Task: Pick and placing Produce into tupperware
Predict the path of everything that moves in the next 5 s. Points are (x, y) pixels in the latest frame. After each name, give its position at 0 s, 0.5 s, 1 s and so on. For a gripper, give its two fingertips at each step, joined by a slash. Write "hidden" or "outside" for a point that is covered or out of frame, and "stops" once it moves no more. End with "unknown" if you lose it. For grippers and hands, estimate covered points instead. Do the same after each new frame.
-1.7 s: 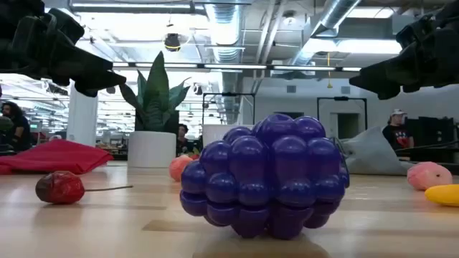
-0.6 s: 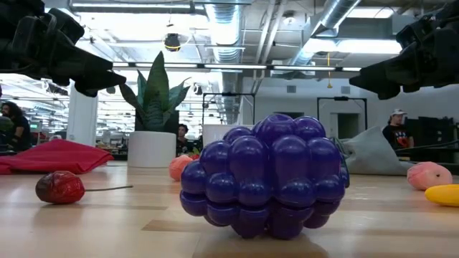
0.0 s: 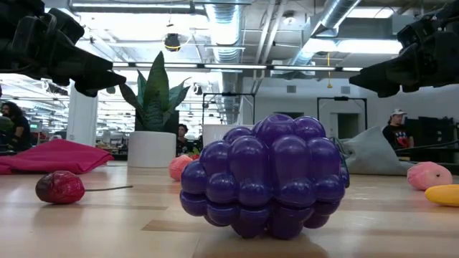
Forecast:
robot's left gripper: (125, 81)/(111, 70) (126, 73)/(113, 65) (126, 71)/(114, 56) (128, 57)/(115, 38) (128, 61)/(117, 38) (133, 48)/(124, 23) (185, 52)/(183, 30) (227, 78)/(232, 65) (227, 131)/(233, 129) (226, 154)/(232, 156) (223, 158)/(226, 159)
robot's right gripper: (359, 72)/(349, 80) (357, 40)/(348, 62) (363, 47)/(351, 68) (366, 59)/(353, 78) (380, 51)/(360, 72) (380, 46)/(359, 66) (380, 52)/(359, 71) (382, 58)/(361, 77) stops

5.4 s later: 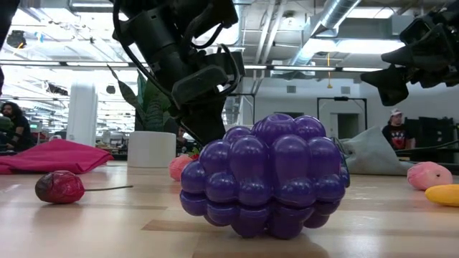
red strawberry: (194, 162) (194, 162) (186, 162) (179, 162) stops
robot's left gripper: (224, 158)/(227, 159) (224, 160)/(227, 161) (235, 176)/(235, 176) (235, 155)/(235, 155) (250, 124)/(250, 124) (254, 115)/(254, 115) (251, 123)/(261, 119) (245, 164)/(259, 164) (248, 163)/(262, 163) (256, 162)/(258, 162) (269, 142)/(269, 142)

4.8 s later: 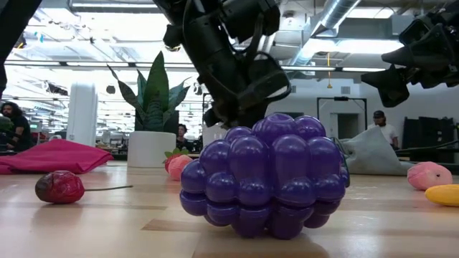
bright red cherry: hidden hidden (275, 92) (262, 88) (247, 100) (248, 122) hidden hidden hidden hidden hidden
robot's left gripper: (266, 153)/(267, 153) (264, 127)/(264, 127) (265, 86)/(265, 86) (250, 74)/(250, 74) (241, 91)/(241, 91) (245, 114)/(245, 114) (243, 132)/(243, 132) (244, 140)/(244, 140) (243, 142)/(244, 141) (242, 138)/(248, 136) (254, 99)/(259, 94)

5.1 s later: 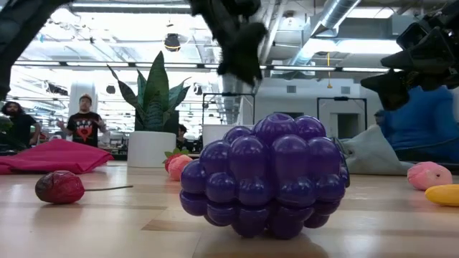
robot's left gripper: (255, 80)/(260, 74) outside outside outside outside (135, 25)/(127, 13) (134, 31)/(126, 19) (134, 29)/(126, 16) stops
robot's right gripper: (381, 64)/(361, 84) (381, 67)/(361, 87) (381, 68)/(361, 88) (379, 61)/(359, 80) (377, 51)/(357, 71) (384, 39)/(360, 61) (426, 59)/(387, 89) outside/(431, 136) outside/(442, 167) outside/(448, 189) outside

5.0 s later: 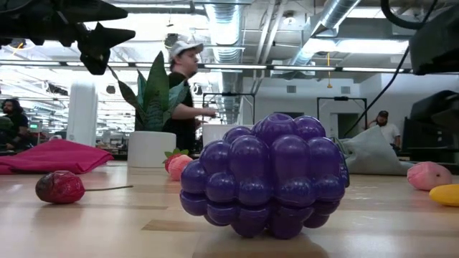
yellow toy corn: (457, 196) (455, 195) (442, 181) (409, 147) (339, 74) (288, 43) (263, 31) (251, 59) (244, 98) hidden hidden
robot's left gripper: (135, 32)/(128, 15) (135, 32)/(128, 15) (135, 32)/(128, 15) (134, 35)/(127, 19) (134, 38)/(127, 22) (133, 48)/(127, 33) (134, 50)/(129, 36) (134, 51)/(129, 38) (138, 48)/(134, 36) stops
robot's right gripper: outside outside outside (431, 143)/(423, 143) (357, 71)/(353, 71) (305, 47)/(303, 47) (272, 33)/(272, 33) (256, 53)/(256, 54) (254, 110)/(255, 111) (258, 134)/(258, 135) (255, 131)/(257, 135)

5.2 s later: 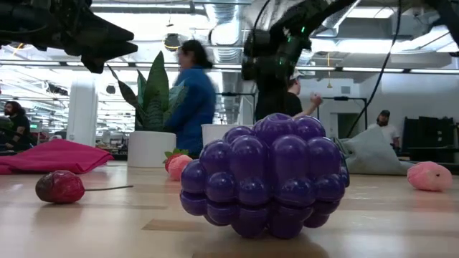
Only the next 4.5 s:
robot's left gripper: (138, 45)/(134, 35) (136, 19)/(129, 6) (139, 18)/(133, 5) (139, 33)/(133, 21) (137, 50)/(131, 39) stops
robot's right gripper: (254, 111)/(255, 116) outside/(278, 2) outside (366, 35)/(358, 49) (363, 93)/(360, 104) (386, 119)/(387, 128) (426, 142)/(426, 147) (435, 179)/(435, 176) (431, 183)/(431, 180) (421, 179)/(421, 178)

